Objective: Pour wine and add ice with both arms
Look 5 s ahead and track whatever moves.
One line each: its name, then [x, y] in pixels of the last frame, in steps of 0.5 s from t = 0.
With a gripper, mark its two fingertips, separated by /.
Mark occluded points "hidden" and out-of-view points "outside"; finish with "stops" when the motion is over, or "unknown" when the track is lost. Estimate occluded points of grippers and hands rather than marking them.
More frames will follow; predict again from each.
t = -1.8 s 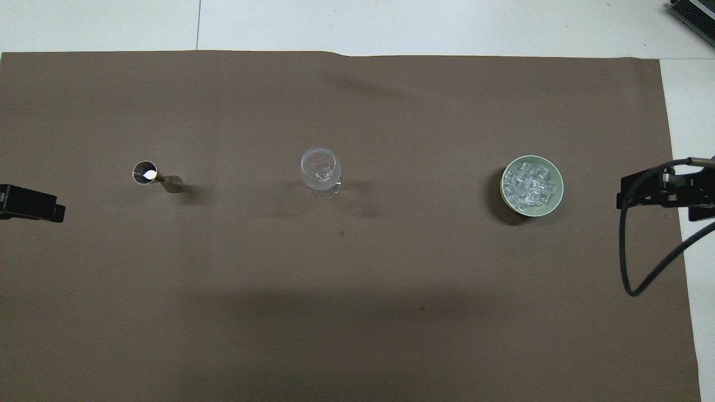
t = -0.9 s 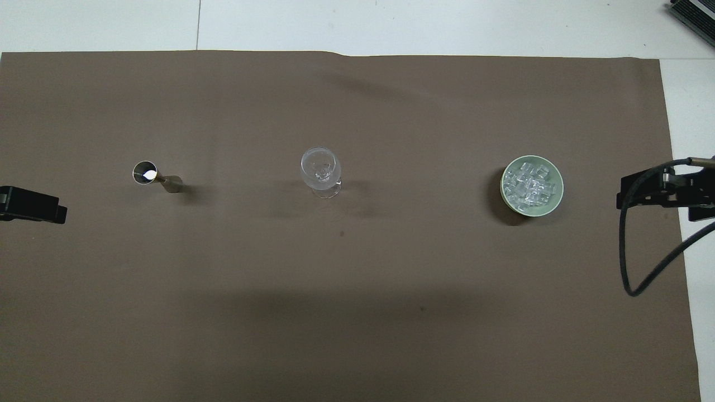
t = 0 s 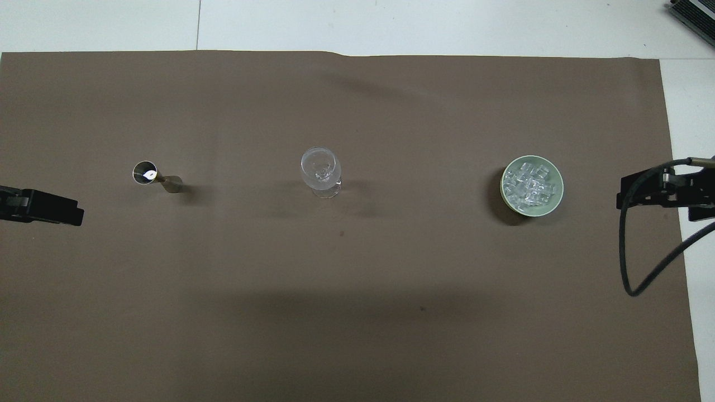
robot's left gripper: [77, 214]/[11, 209] [63, 209]/outside [78, 199]/[14, 203] [91, 171]/[38, 190] [103, 161]/[64, 197] [102, 159]/[79, 202] [105, 171]/[90, 216] [93, 177]/[84, 222] [113, 168]/[111, 209] [125, 153]/[130, 192] [128, 149]/[137, 187]

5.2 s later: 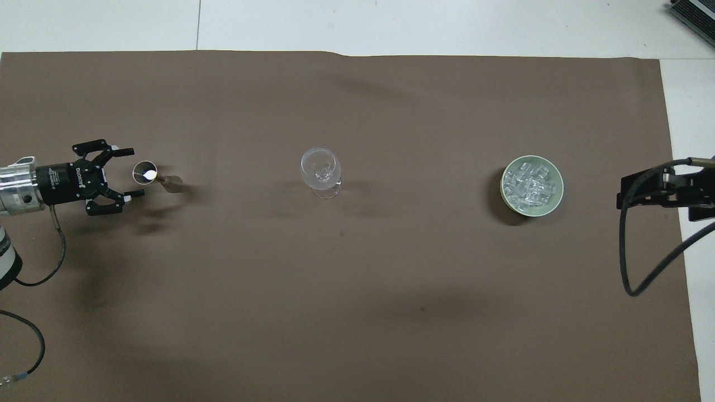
robot's left gripper: [131, 149]/[141, 187] [141, 152]/[152, 188] [146, 154]/[158, 190] [153, 150]/[166, 187] [156, 151]/[169, 187] [154, 151]/[167, 188] [157, 155]/[168, 186] [156, 156]/[166, 187] [163, 166]/[166, 175] stops

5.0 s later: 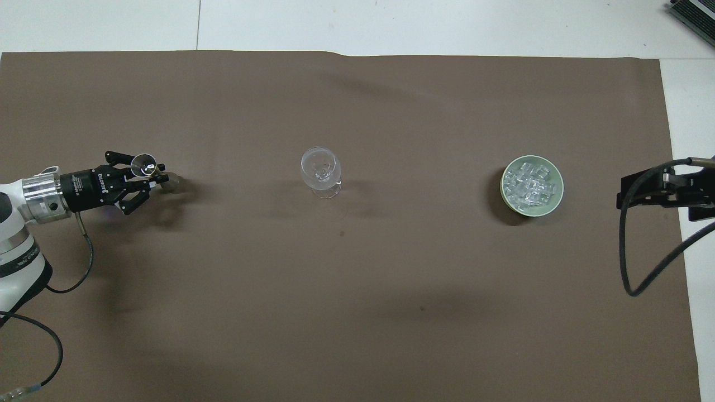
metal jigger: [155, 172] [153, 168] [165, 159] [189, 153] [235, 153] [260, 161] [271, 158] [277, 147] [283, 145] [288, 148] [295, 156]
robot's left gripper: [162, 164]/[165, 173] [162, 161]/[165, 170] [172, 151]/[174, 160] [196, 147]/[198, 157] [239, 143]/[241, 153] [266, 157]/[268, 167] [269, 155]/[270, 165] [280, 137]/[283, 148] [281, 138]/[284, 149] [285, 145]/[287, 157] [287, 151]/[289, 162]

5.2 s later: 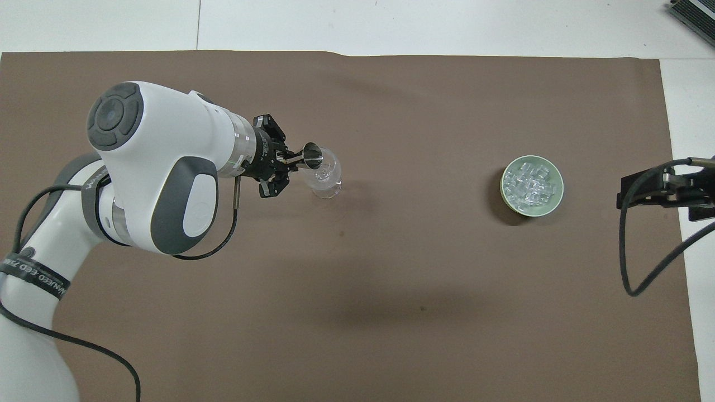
robot's left gripper: [290, 153]/[292, 165] [289, 158]/[289, 169] [288, 159]/[288, 171] [288, 159]/[288, 170] [285, 156]/[285, 168] [286, 154]/[285, 165] [285, 152]/[284, 164] [287, 152]/[286, 163] [283, 149]/[282, 161] stops

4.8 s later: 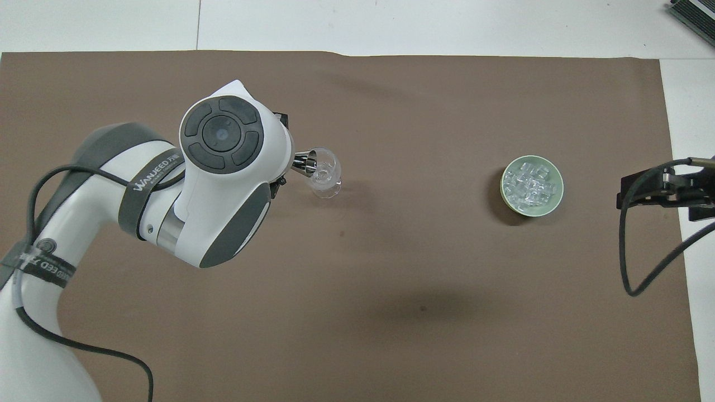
metal jigger: [295, 160] [295, 153] [294, 150] [298, 150] [302, 151] [304, 152] [305, 152] hidden hidden [308, 155] [299, 145]
robot's left gripper: [280, 149]/[278, 161] [279, 142]/[277, 154] [276, 138]/[274, 150] [276, 136]/[273, 147] [283, 138]/[280, 150] [285, 139]/[282, 151] [285, 139]/[282, 151] [284, 138]/[281, 150] [282, 138]/[279, 150] [292, 142]/[289, 153] [288, 137]/[287, 149]

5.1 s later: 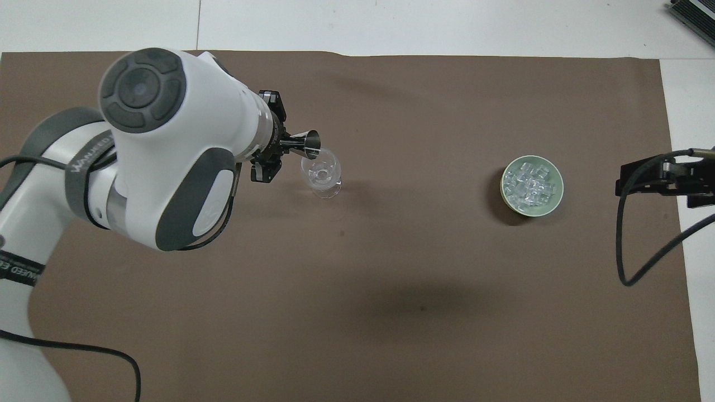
metal jigger: [297, 143] [250, 122] [200, 119] [168, 141] [152, 161] [147, 169] [152, 172] [155, 178] [158, 182] [156, 185] [153, 187]
robot's left gripper: [282, 134]/[281, 146] [244, 115]/[244, 127] [201, 115]/[203, 126] [176, 137]/[178, 147] [157, 154]/[160, 164] [157, 161]/[160, 170] [161, 166]/[164, 174] [163, 170]/[166, 178] [164, 173]/[168, 181] stops
robot's right gripper: [688, 199]/[621, 188] [679, 185]/[614, 176] [639, 155]/[582, 148] [597, 151]/[548, 148] [579, 160]/[534, 160] [566, 168]/[524, 170] [558, 176]/[517, 178] [554, 180]/[514, 183] [550, 182]/[513, 185] [537, 185]/[522, 186] [535, 184]/[524, 185]

